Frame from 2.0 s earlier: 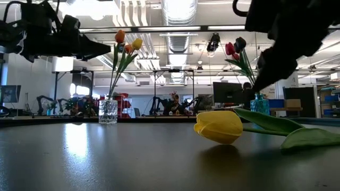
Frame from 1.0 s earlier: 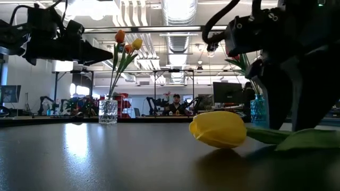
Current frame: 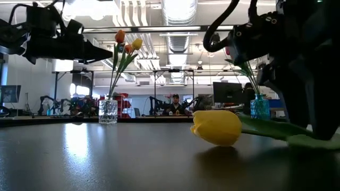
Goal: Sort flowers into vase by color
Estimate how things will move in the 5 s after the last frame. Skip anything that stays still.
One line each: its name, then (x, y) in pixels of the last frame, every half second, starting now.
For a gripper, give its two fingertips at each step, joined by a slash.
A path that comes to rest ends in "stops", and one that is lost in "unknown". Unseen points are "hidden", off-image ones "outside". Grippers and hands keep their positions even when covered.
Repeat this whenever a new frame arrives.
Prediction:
yellow tulip with green leaves: (280, 131) (255, 119) (168, 61) (128, 37) (103, 25) (102, 29) (103, 35) (103, 44) (103, 47) (104, 52) (107, 59)
short orange tulip: (120, 72) (120, 72) (120, 72) (120, 72) (120, 72) (120, 72) (119, 72) (115, 73) stops
yellow tulip with green leaves: (124, 67) (124, 67) (124, 67) (124, 67) (124, 67) (124, 67) (123, 68) (118, 69) (115, 70) stops
left gripper: (112, 53)/(112, 56) (109, 49)/(109, 52) (101, 37)/(101, 40) (91, 30)/(90, 32) (80, 24)/(80, 27) (79, 27)/(79, 29) (78, 29)/(77, 31) stops
right gripper: (300, 134)/(322, 141) (270, 124)/(277, 127) (175, 61)/(178, 63) (132, 28)/(131, 30) (105, 7)/(101, 8) (104, 20)/(100, 21) (107, 32)/(102, 33) (107, 41)/(103, 42) (106, 44)/(102, 45) (107, 45)/(102, 46) (108, 47)/(103, 48)

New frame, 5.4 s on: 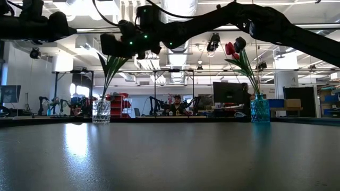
yellow tulip with green leaves: (108, 65) (110, 66) (113, 68) (114, 69) stops
left gripper: (77, 30)/(76, 32) (77, 30)/(77, 33) (78, 31)/(77, 33) (78, 31)/(77, 33) (80, 29)/(80, 31) (84, 28)/(84, 31) (89, 33)/(88, 37) (91, 40)/(90, 44) (91, 46)/(91, 50) (91, 51)/(91, 54) (92, 52)/(91, 55)
right gripper: (109, 49)/(104, 50) (113, 54)/(107, 55) (117, 59)/(110, 59) (123, 67)/(116, 69) (137, 76)/(133, 77) (151, 77)/(148, 77) (185, 65)/(182, 64) (217, 60)/(214, 58) (239, 63)/(236, 61) (258, 61)/(256, 59) (264, 44)/(263, 42)

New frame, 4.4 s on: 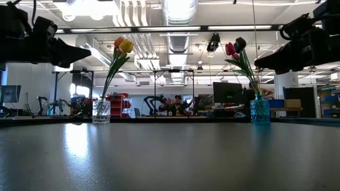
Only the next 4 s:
left gripper: (91, 51)/(91, 54) (91, 51)/(91, 54) (93, 56)/(92, 58) (93, 57)/(93, 60) stops
right gripper: (256, 65)/(254, 63) (265, 42)/(263, 40) (262, 49)/(260, 48) (266, 52)/(264, 50) (270, 54)/(269, 52) (272, 56)/(270, 54) (273, 58)/(271, 56) stops

